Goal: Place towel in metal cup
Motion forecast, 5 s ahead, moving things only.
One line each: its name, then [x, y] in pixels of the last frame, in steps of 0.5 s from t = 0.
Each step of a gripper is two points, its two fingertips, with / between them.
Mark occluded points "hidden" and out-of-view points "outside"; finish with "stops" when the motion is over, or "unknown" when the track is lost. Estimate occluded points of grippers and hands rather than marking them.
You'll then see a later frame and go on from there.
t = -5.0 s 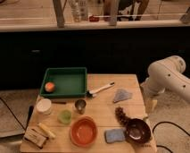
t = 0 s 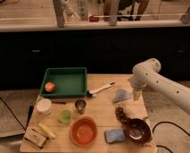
robot's right gripper: [135, 100]/[129, 82] [134, 100]/[127, 83] [133, 100]/[126, 84] [133, 101]/[125, 85] [131, 101]/[124, 86] [130, 102]/[123, 87] [131, 103]/[123, 88] [131, 104]/[123, 89] [131, 105]/[123, 90] [131, 106]/[123, 91] [132, 106]/[124, 92]

